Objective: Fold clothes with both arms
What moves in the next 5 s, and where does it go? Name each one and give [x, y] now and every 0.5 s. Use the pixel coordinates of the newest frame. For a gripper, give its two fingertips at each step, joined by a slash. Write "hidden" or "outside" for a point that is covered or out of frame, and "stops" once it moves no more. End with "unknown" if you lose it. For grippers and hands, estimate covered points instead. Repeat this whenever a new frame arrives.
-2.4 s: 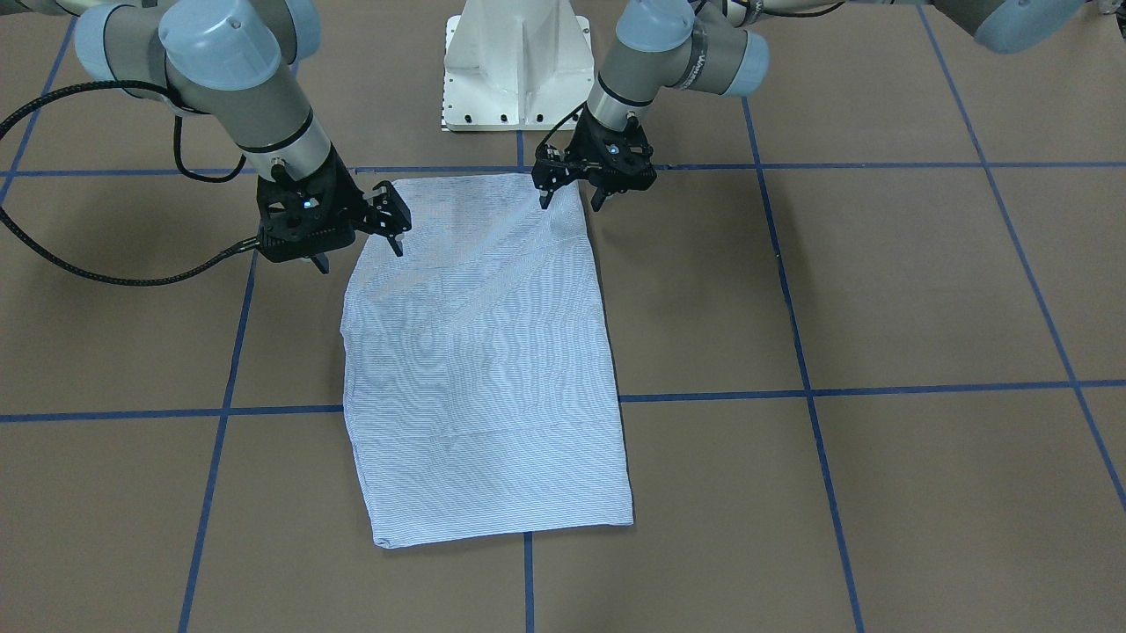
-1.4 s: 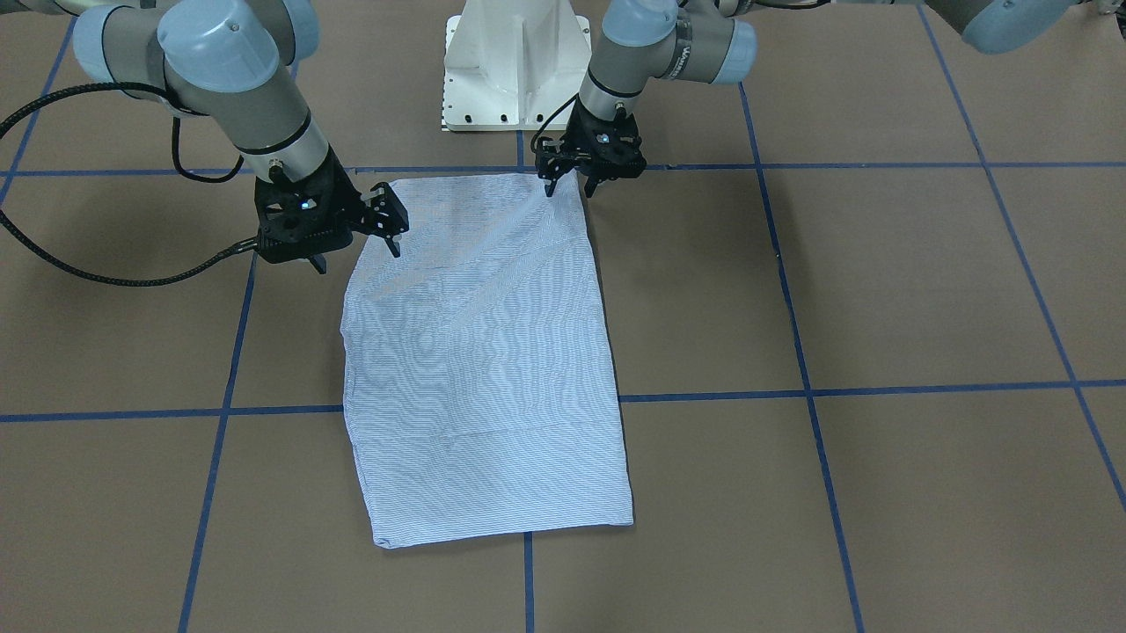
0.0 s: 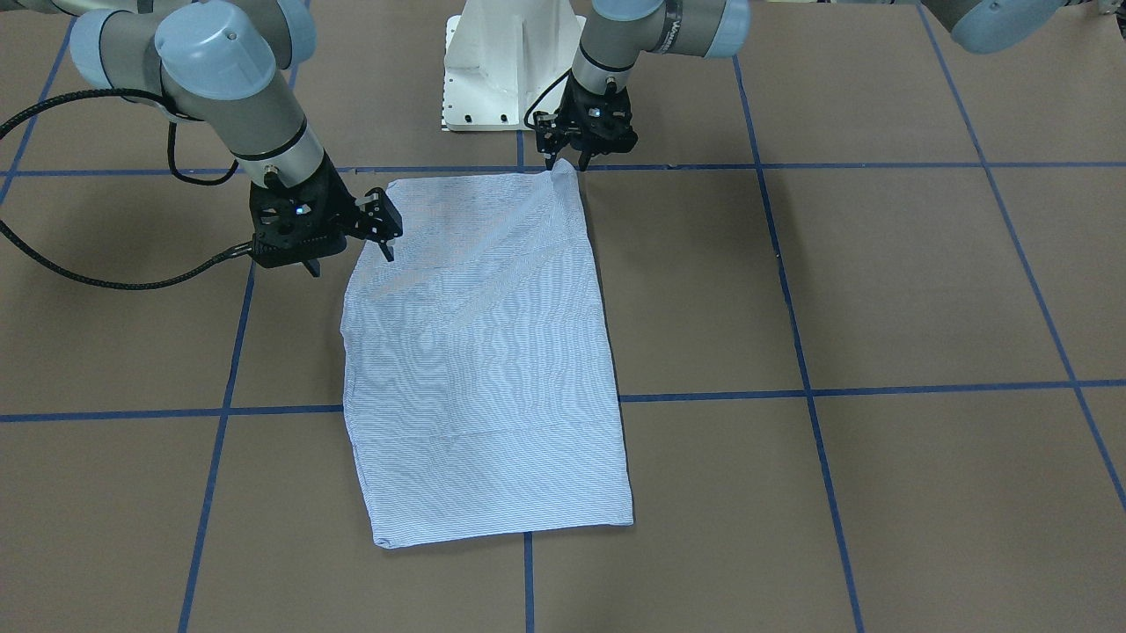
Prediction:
robot's left gripper: [581, 168]/[550, 167] [581, 172]/[551, 171] [577, 172]/[551, 171] [577, 174]/[552, 173] [579, 177]/[553, 176] [575, 177]/[553, 176] [561, 177]/[560, 177] [565, 184]/[564, 184] [566, 174]/[566, 174] stops
robot's right gripper: [388, 258]/[321, 272] [387, 259]/[320, 273] [385, 260]/[318, 273] [383, 260]/[316, 274] [382, 260]/[315, 274] [380, 261]/[313, 274] [382, 259]/[315, 272] [412, 245]/[349, 253] [442, 223]/[385, 225] [452, 212]/[403, 200] [432, 213]/[387, 190]

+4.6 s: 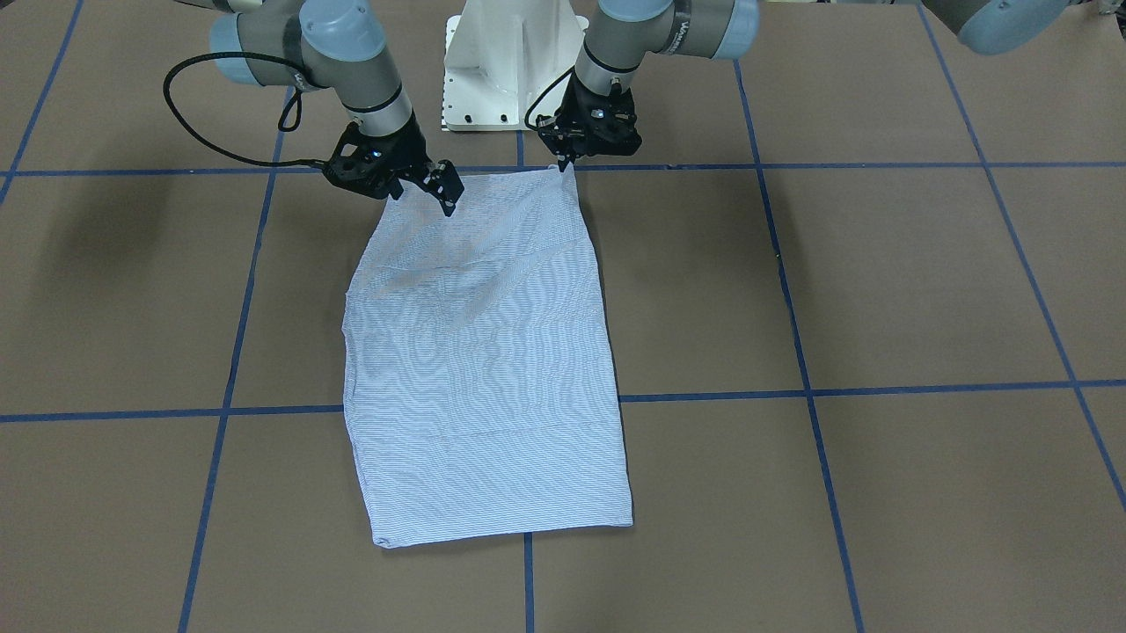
light blue striped garment: [482, 366] [482, 366] [482, 366] [482, 366] [482, 365] [482, 364] [481, 360] [482, 354] [489, 343] [495, 323] [503, 288]
robot's left gripper: [565, 170]/[564, 170] [564, 169]/[563, 169] [563, 170]/[563, 170] [564, 170]/[563, 170] [564, 170]/[563, 170] [564, 170]/[564, 170] [565, 170]/[564, 170] [565, 171]/[565, 171] [563, 165]/[562, 165] [578, 126]/[577, 126] [590, 90]/[589, 90]
robot's right gripper: [449, 213]/[401, 198] [431, 212]/[386, 189] [436, 200]/[390, 177] [437, 200]/[392, 176] [437, 201]/[392, 178] [434, 200]/[395, 180] [432, 197]/[408, 185] [424, 194]/[423, 193] [430, 190]/[428, 189] [438, 159]/[436, 158] [447, 96]/[445, 95]

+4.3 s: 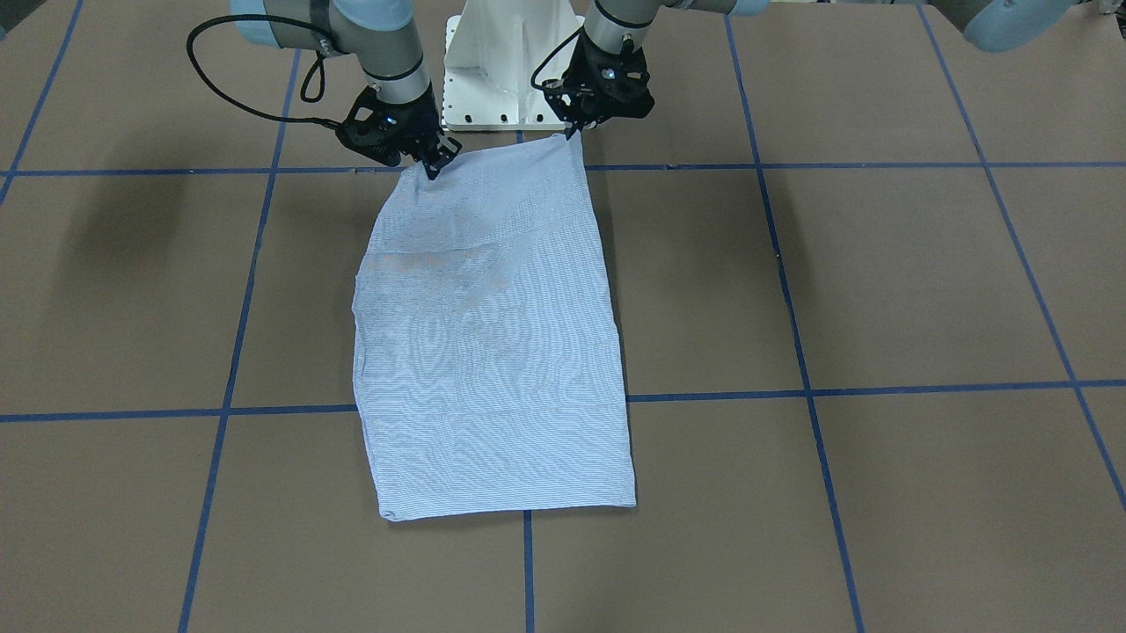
light blue striped garment: [493, 336] [500, 300] [508, 265] [515, 229] [517, 253] [520, 281] [523, 302] [525, 310] [522, 312] stops
robot's left gripper: [570, 143]/[569, 143] [586, 102]/[585, 102] [599, 56]/[598, 56] [596, 45]/[595, 45] [610, 93]/[609, 93] [621, 187]/[620, 187] [627, 241]/[626, 241] [622, 284]/[621, 284] [629, 295]/[615, 295] [675, 302]/[617, 304] [754, 326]/[691, 324]
robot's right gripper: [433, 177]/[431, 176] [445, 116]/[443, 116] [450, 73]/[448, 72] [454, 84]/[452, 84] [455, 145]/[453, 145] [453, 214]/[451, 213] [464, 274]/[461, 274] [467, 318]/[465, 318] [477, 335]/[459, 329] [493, 351]/[434, 332] [429, 376]/[363, 364]

